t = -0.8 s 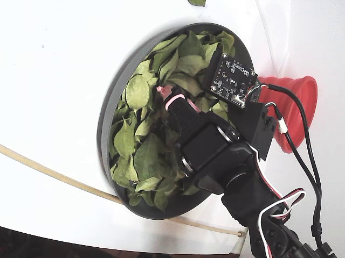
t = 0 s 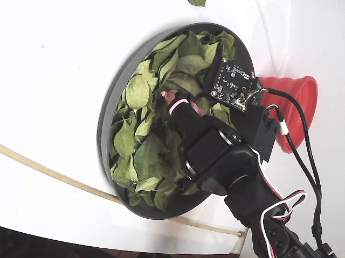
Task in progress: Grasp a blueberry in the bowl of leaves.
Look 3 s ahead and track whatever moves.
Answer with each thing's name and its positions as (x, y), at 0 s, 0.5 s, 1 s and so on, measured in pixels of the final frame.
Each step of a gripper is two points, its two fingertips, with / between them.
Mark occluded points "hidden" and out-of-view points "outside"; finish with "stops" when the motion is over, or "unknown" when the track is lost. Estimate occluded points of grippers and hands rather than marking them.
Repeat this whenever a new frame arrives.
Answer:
black gripper with pink tips: (163, 94)/(172, 92) (163, 94)/(172, 92) (163, 94)/(171, 92) (164, 91)/(172, 89) (164, 88)/(172, 87) (167, 85)/(176, 84) (169, 84)/(177, 82)

